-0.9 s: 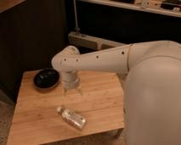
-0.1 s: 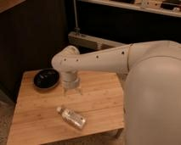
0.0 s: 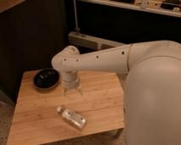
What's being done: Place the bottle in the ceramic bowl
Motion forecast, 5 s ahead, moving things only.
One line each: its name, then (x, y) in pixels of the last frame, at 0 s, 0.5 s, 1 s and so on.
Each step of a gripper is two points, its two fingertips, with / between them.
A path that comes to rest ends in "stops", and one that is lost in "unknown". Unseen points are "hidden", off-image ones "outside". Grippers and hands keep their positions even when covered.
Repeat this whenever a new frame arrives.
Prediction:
robot's right gripper: (64, 94)/(82, 93) (64, 94)/(82, 93) (64, 94)/(82, 93) (64, 94)/(82, 93) (64, 95)/(81, 92) (65, 99)/(79, 89) (68, 101)/(78, 88) (69, 107)/(79, 93) (70, 118)/(79, 102) (68, 124)/(77, 107) (69, 127)/(78, 110)

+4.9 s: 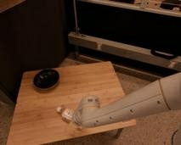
clear plastic bottle: (72, 118) (72, 118) (72, 118) (71, 117) (70, 112) (68, 101) (61, 88) (55, 79) (52, 79) stops
robot's right gripper: (69, 126)/(77, 110) (70, 129)/(80, 113) (72, 130)/(82, 114) (73, 126)/(79, 118) (75, 118)/(75, 117) (76, 104)/(76, 103) (68, 89)/(69, 89) (63, 82)/(63, 81) (58, 85)/(62, 77) (57, 87)/(64, 74) (57, 87)/(64, 75)

